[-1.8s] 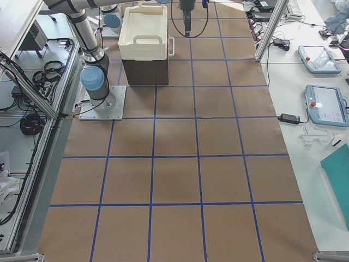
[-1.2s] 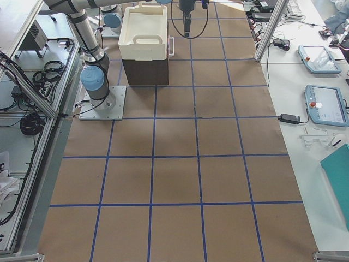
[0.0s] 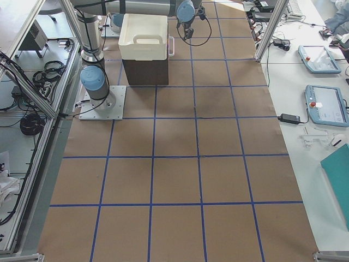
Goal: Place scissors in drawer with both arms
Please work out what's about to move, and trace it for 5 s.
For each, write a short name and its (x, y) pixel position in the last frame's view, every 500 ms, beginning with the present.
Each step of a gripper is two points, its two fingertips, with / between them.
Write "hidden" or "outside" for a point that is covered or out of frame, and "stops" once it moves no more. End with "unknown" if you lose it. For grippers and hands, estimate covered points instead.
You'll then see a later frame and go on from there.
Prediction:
wooden drawer with white handle: (154, 49) (154, 49) (154, 49) (154, 49) (154, 49) (154, 49) (154, 49) (154, 49) (154, 49) (159, 49) (164, 49)
robot's left gripper: outside outside outside (191, 1)/outside (190, 7)/(180, 5) (190, 9)/(180, 7) (190, 9)/(181, 8) (189, 10)/(182, 8) (188, 9)/(184, 8) (190, 6)/(187, 6) (193, 2)/(189, 2)
robot's right gripper: (178, 29)/(184, 40) (178, 34)/(190, 41) (178, 42)/(191, 46) (175, 44)/(187, 47) (173, 44)/(185, 48) (172, 44)/(183, 48) (171, 46)/(181, 50) (171, 47)/(180, 51) (171, 48)/(180, 52) (175, 48)/(183, 50) (182, 47)/(190, 49)

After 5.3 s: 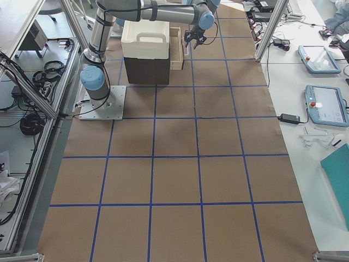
wooden drawer with white handle: (167, 49) (173, 50) (177, 50) (179, 50) stops
scissors with orange-grey handles: hidden hidden hidden hidden hidden hidden (180, 27) (178, 32) (175, 37) (175, 40) (175, 43)
robot's left gripper: (194, 0)/outside outside outside (195, 2)/(191, 2) (193, 12)/(189, 11) (188, 20)/(184, 21) (184, 27)/(179, 28) (181, 33)/(176, 33) (181, 36)/(176, 36) (183, 33)/(174, 33) (189, 13)/(180, 15)
robot's right gripper: (186, 47)/(194, 49) (192, 49)/(200, 50) (196, 50)/(205, 51) (199, 49)/(208, 50) (199, 48)/(210, 49) (200, 38)/(213, 38) (197, 30)/(212, 32) (186, 24)/(198, 32) (181, 17)/(186, 27) (180, 17)/(182, 28) (183, 18)/(185, 29)

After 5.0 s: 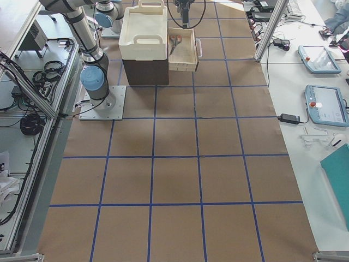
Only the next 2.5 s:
robot's left gripper: (189, 11)/(180, 13) outside/(184, 0) outside outside outside outside

